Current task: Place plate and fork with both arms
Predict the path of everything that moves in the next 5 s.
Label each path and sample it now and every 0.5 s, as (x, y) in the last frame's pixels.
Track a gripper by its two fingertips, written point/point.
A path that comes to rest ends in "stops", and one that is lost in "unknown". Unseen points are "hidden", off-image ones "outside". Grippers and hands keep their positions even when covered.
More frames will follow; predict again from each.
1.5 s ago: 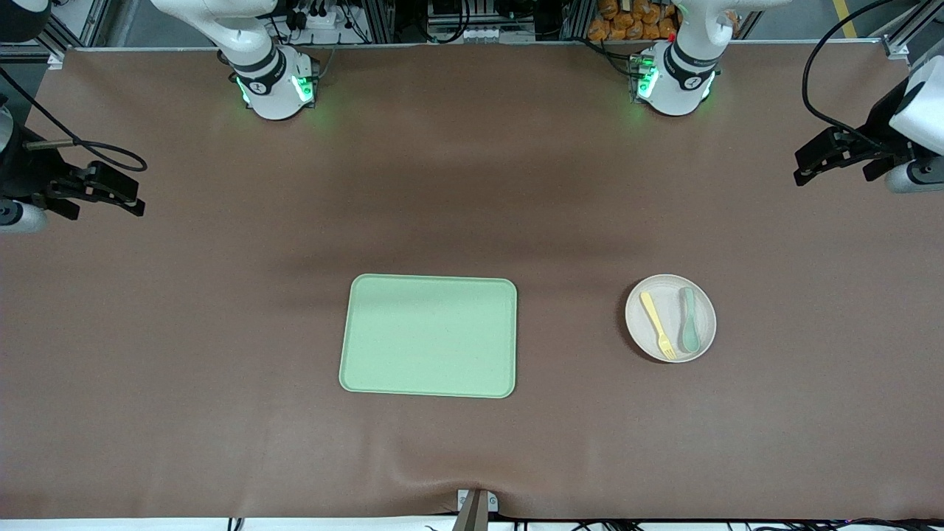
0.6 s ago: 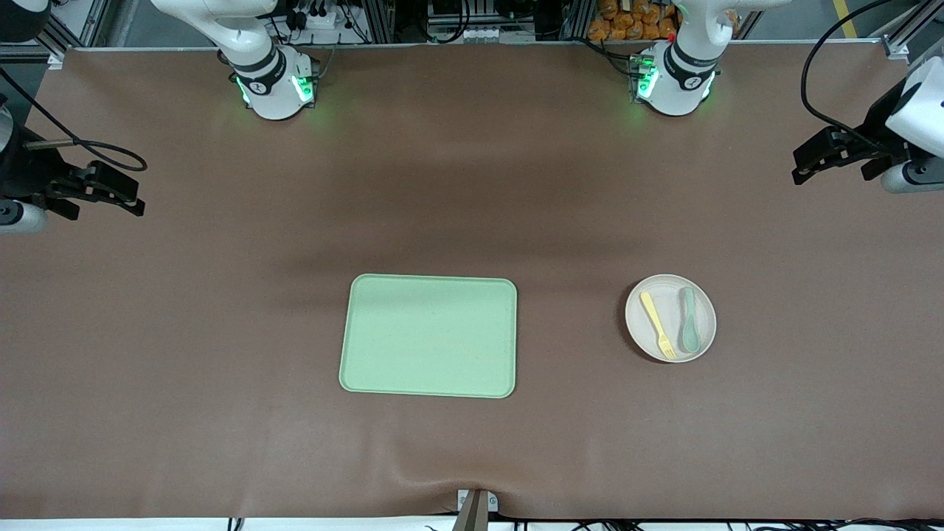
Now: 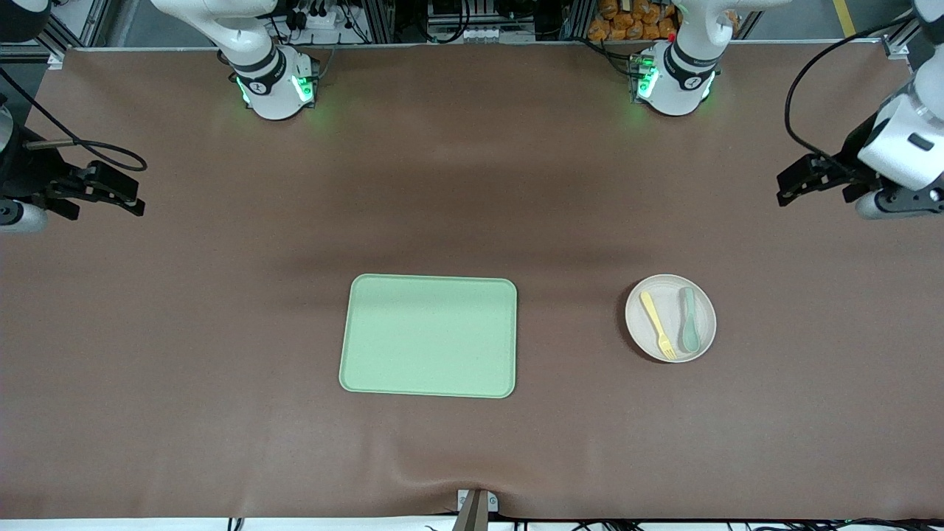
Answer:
round beige plate: (671, 319) (671, 319) (671, 319) (671, 319) (671, 319) (671, 319) (671, 319) (671, 319) (671, 319) (664, 331) (642, 344)
yellow fork: (658, 324) (658, 324) (658, 324) (658, 324) (658, 324) (658, 324) (658, 324) (658, 324) (658, 324) (655, 340) (634, 353)
pale green spoon: (689, 320) (689, 320) (689, 320) (689, 320) (689, 320) (689, 320) (689, 320) (689, 320) (689, 320) (686, 331) (664, 343)
robot's left gripper: (781, 202)/(841, 198) (748, 248)/(801, 245) (739, 279)/(786, 274) (731, 303)/(773, 296) (716, 311)/(753, 302) (712, 313)/(738, 305) (708, 311)/(729, 304) (704, 313)/(721, 306) (703, 312)/(711, 309) (701, 316)/(703, 315) (680, 326)/(681, 325)

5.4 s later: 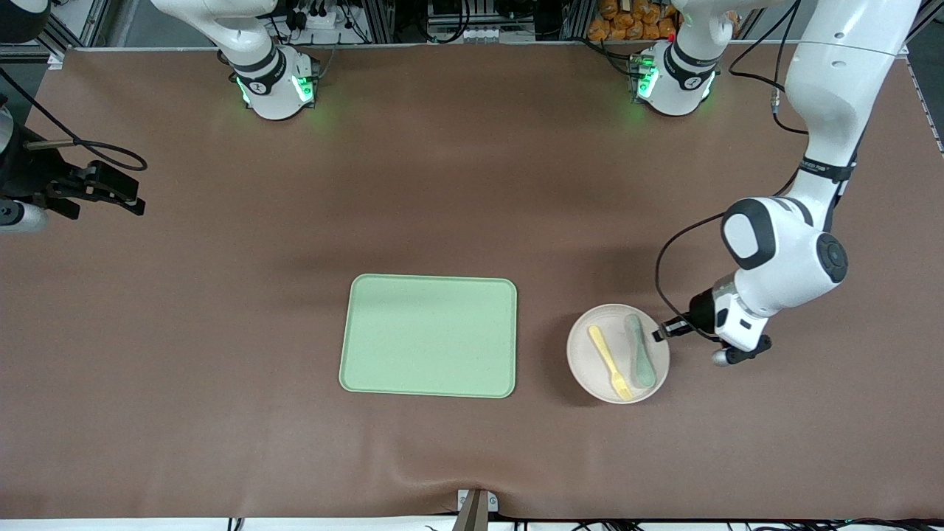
round beige plate: (618, 354) (544, 353) (481, 345) (469, 336) (457, 327) stops
yellow fork: (611, 363) (535, 360) (472, 353) (461, 343) (450, 333) stops
pale green spoon: (640, 353) (569, 354) (503, 348) (490, 340) (477, 332) stops
robot's left gripper: (657, 337)/(659, 337) (586, 341)/(587, 341) (522, 338)/(524, 338) (502, 329)/(504, 329) (496, 323)/(497, 323) (493, 323)/(496, 323) (480, 333)/(510, 334) (541, 325)/(584, 327) (672, 288)/(725, 287) (775, 247)/(832, 237) (801, 217)/(859, 205)
robot's right gripper: (80, 213)/(141, 209) (80, 213)/(141, 209) (80, 213)/(140, 209) (80, 213)/(140, 210) (80, 213)/(140, 210) (81, 213)/(141, 210) (97, 215)/(154, 209) (159, 241)/(214, 231) (254, 295)/(305, 286) (367, 312)/(413, 305) (397, 335)/(439, 328)

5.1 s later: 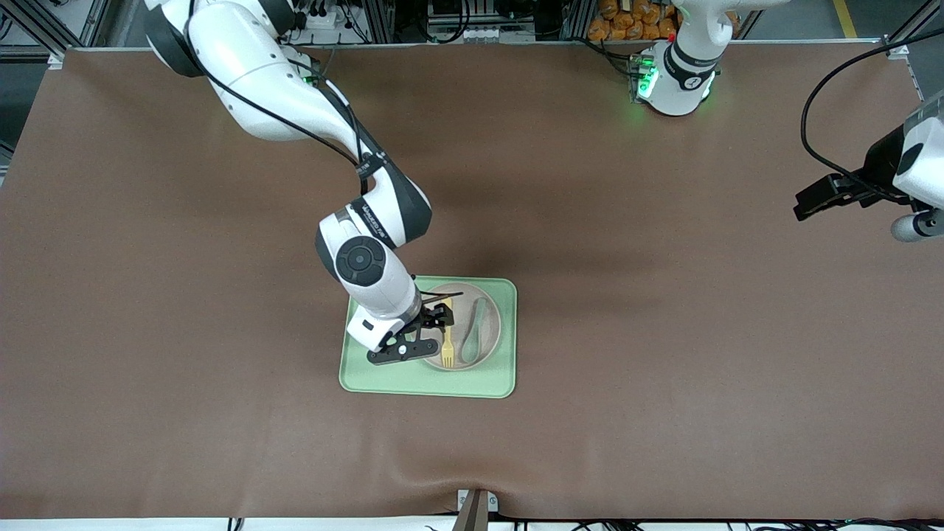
yellow fork: (448, 332) (448, 332) (448, 332) (448, 332) (448, 332) (437, 334) (414, 338) (392, 342) (383, 341) stops
robot's right gripper: (399, 336)/(440, 329) (423, 330)/(459, 324) (427, 329)/(455, 324) (430, 326)/(456, 321) (433, 324)/(454, 320) (439, 321)/(447, 319) (429, 328)/(437, 328) (377, 345)/(385, 346) (382, 328)/(391, 328) (368, 327)/(386, 328) (318, 342)/(360, 345)

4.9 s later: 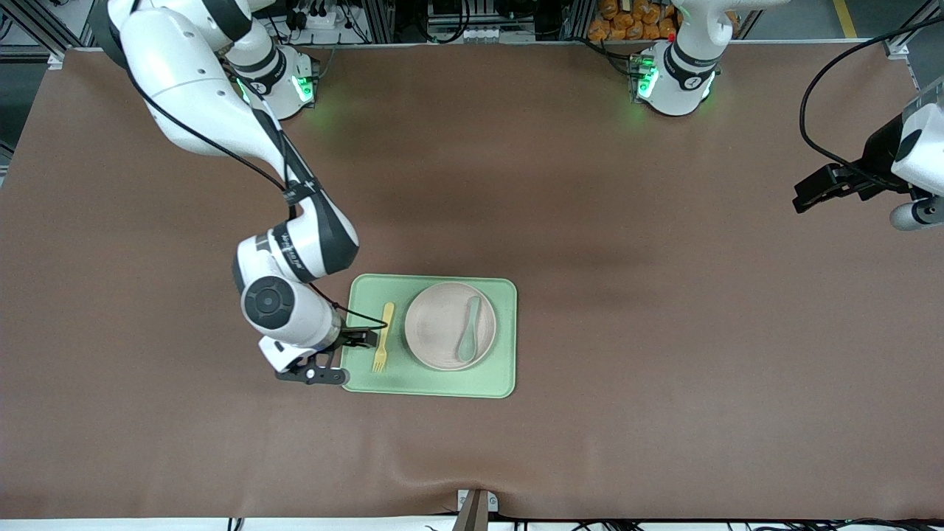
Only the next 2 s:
robot's left gripper: (798, 208)/(856, 196) (800, 204)/(859, 192) (804, 193)/(864, 181) (810, 179)/(871, 168) (809, 178)/(871, 167)
robot's right gripper: (325, 340)/(366, 343) (265, 343)/(309, 350) (208, 306)/(258, 311) (101, 237)/(162, 239) (100, 202)/(161, 204)

